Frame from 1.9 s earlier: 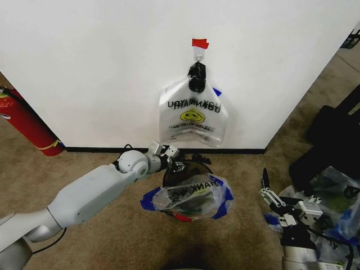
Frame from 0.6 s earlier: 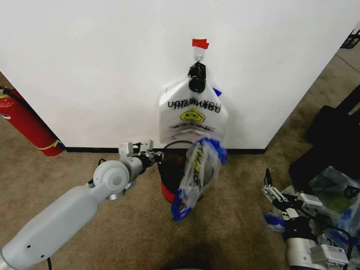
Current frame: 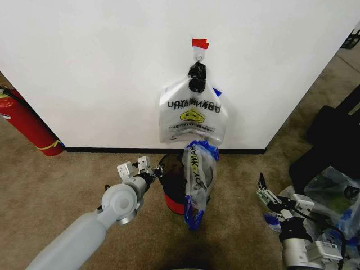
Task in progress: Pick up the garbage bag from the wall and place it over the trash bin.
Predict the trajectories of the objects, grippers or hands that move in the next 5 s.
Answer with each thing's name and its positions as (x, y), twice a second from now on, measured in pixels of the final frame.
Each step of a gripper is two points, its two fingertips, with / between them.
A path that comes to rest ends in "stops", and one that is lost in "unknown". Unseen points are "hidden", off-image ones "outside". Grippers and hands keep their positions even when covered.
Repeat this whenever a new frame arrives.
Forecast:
clear plastic bag with blue handles: (200, 180) (197, 188) (196, 188) (196, 188) (196, 188) (196, 188) (196, 189) (196, 189) (195, 191) (197, 187) (204, 177)
red trash bin with black rim: (184, 182) (183, 186) (183, 186) (182, 186) (182, 186) (182, 186) (182, 186) (182, 186) (181, 186) (182, 178) (189, 170)
robot's left gripper: (163, 164)/(163, 163) (162, 170)/(164, 169) (152, 171)/(164, 168) (143, 143)/(164, 143) (159, 133)/(183, 141) (159, 130)/(183, 139) (158, 128)/(182, 137) (158, 129)/(182, 139) (159, 131)/(183, 141) (163, 139)/(187, 148) (178, 162)/(200, 166)
robot's right gripper: (293, 181)/(264, 175) (290, 182)/(261, 177) (286, 182)/(258, 177) (270, 188)/(245, 182) (232, 183)/(212, 177) (224, 188)/(205, 180) (214, 191)/(197, 182) (207, 190)/(197, 185) (202, 190)/(202, 190) (203, 182)/(203, 182) (210, 174)/(210, 174)

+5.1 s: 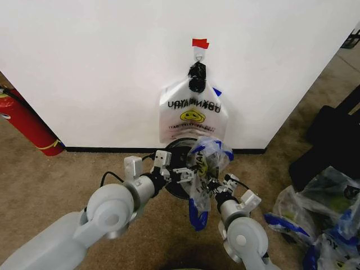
clear plastic bag with blue handles: (206, 175) (204, 174) (200, 174) (196, 174) (195, 175) (198, 175) (195, 173) (191, 173) (188, 174) (184, 174) (183, 175)
red trash bin with black rim: (190, 169) (187, 168) (183, 168) (179, 169) (179, 170) (183, 169) (189, 168) (191, 169) (191, 171) stops
robot's left gripper: (176, 162)/(198, 165) (172, 165)/(192, 168) (174, 166)/(194, 170) (174, 167)/(188, 169) (180, 166)/(183, 167) (181, 163)/(181, 163) (167, 153)/(167, 153) (152, 151)/(152, 151) (148, 146)/(148, 146) (142, 149)/(149, 150) (151, 139)/(171, 152)
robot's right gripper: (210, 173)/(210, 173) (206, 173)/(206, 173) (204, 172)/(204, 172) (200, 172)/(200, 172) (199, 173)/(199, 172) (202, 172)/(202, 172) (210, 172)/(210, 172) (214, 171)/(214, 171) (209, 176)/(209, 176) (212, 174)/(212, 174) (218, 174)/(218, 174)

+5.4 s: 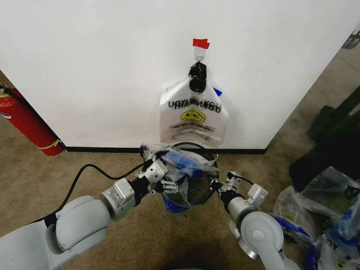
clear plastic bag with blue handles: (182, 175) (180, 178) (177, 180) (175, 182) (172, 185) (170, 184) (170, 184) (173, 181) (184, 173) (191, 169) (190, 168)
red trash bin with black rim: (188, 174) (185, 177) (182, 180) (178, 184) (173, 191) (171, 193) (172, 192) (175, 188) (185, 179) (191, 174) (190, 173)
robot's left gripper: (169, 151)/(186, 173) (168, 157)/(177, 169) (173, 163)/(173, 163) (177, 148)/(177, 148) (177, 140)/(177, 140) (170, 139)/(170, 139) (162, 142)/(164, 144) (146, 134)/(158, 146) (150, 118)/(173, 130) (176, 150)/(191, 161) (187, 166)/(190, 167)
robot's right gripper: (210, 175)/(210, 175) (204, 177)/(204, 177) (203, 177)/(203, 177) (201, 179)/(201, 179) (196, 179)/(196, 179) (196, 176)/(196, 176) (198, 174)/(198, 174) (199, 173)/(199, 173) (212, 170)/(212, 170) (217, 169)/(217, 169) (214, 168)/(214, 168)

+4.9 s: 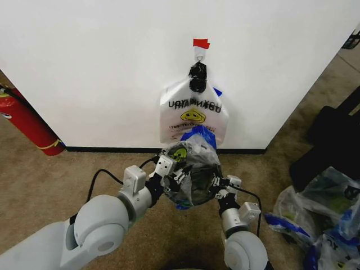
robot's left gripper: (185, 164)/(191, 166) (190, 168)/(190, 168) (199, 160)/(199, 160) (202, 166)/(202, 166) (190, 168)/(190, 168) (190, 165)/(190, 165) (198, 158)/(198, 158) (199, 163)/(199, 163) (194, 166)/(194, 166) (190, 174)/(190, 174) (190, 186)/(190, 186)

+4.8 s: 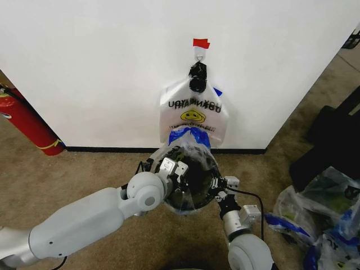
clear plastic bag with blue handles: (186, 171) (185, 171) (185, 170) (191, 167) (191, 168) (191, 169) (190, 169) (192, 170) (195, 171) stops
red trash bin with black rim: (187, 177) (186, 176) (186, 175) (192, 170) (192, 172) (191, 173) (191, 173) (192, 174) (195, 175) stops
robot's left gripper: (188, 180)/(188, 180) (200, 188)/(200, 188) (199, 181)/(199, 181) (194, 176)/(194, 176) (201, 156)/(201, 156) (192, 157)/(192, 157) (205, 159)/(205, 159) (197, 168)/(197, 168) (189, 130)/(201, 137) (182, 125)/(199, 137) (190, 130)/(197, 134)
robot's right gripper: (213, 168)/(213, 168) (211, 169)/(211, 169) (210, 169)/(210, 169) (217, 165)/(216, 165) (217, 167)/(217, 167) (217, 168)/(217, 168) (215, 168)/(215, 168) (216, 168)/(216, 168) (220, 170)/(220, 170) stops

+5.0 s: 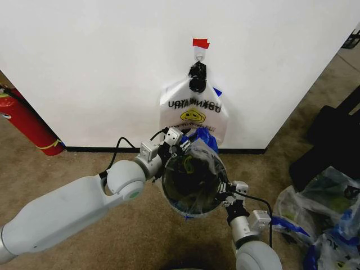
clear plastic bag with blue handles: (193, 173) (192, 173) (191, 173) (194, 173) (196, 173) (199, 173) (201, 173) (204, 173) (205, 173) (201, 171) (200, 171)
red trash bin with black rim: (194, 177) (193, 177) (192, 177) (194, 176) (195, 175) (198, 175) (201, 174) stops
robot's left gripper: (190, 130)/(197, 134) (193, 129)/(193, 129) (187, 130)/(188, 130) (181, 138)/(181, 138) (175, 129)/(183, 136) (167, 133)/(188, 146) (179, 156)/(196, 168) (183, 159)/(189, 163) (181, 159)/(181, 159) (165, 155)/(165, 155) (167, 154)/(168, 154)
robot's right gripper: (220, 173)/(220, 173) (220, 173)/(220, 173) (216, 169)/(216, 169) (216, 167)/(216, 167) (219, 168)/(219, 169) (230, 170)/(230, 170) (231, 172)/(230, 172) (230, 171)/(229, 171) (229, 171)/(229, 171) (229, 171)/(229, 171) (225, 173)/(225, 173)

